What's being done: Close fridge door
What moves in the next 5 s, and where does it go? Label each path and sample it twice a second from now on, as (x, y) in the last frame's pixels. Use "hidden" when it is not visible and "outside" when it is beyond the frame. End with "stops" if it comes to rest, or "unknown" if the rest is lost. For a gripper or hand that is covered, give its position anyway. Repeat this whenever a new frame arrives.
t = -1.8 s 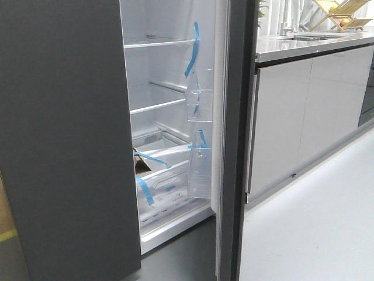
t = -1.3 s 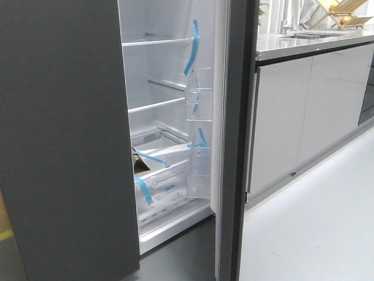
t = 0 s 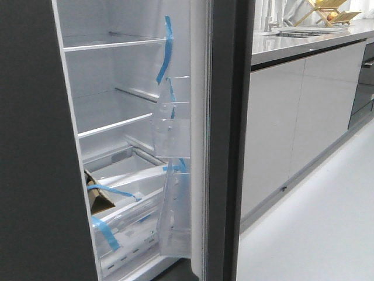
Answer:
dark gray fridge door: (212, 139) (212, 142) (216, 143) (222, 143) (226, 143) (230, 143) stops

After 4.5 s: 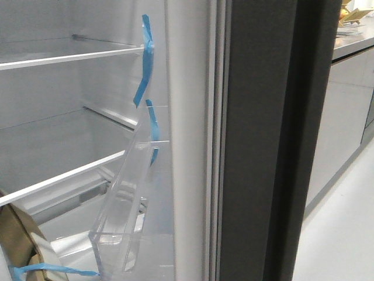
dark gray fridge door: (230, 143) (230, 143) (232, 143) (224, 143) (185, 141) (147, 140) (115, 139) stops

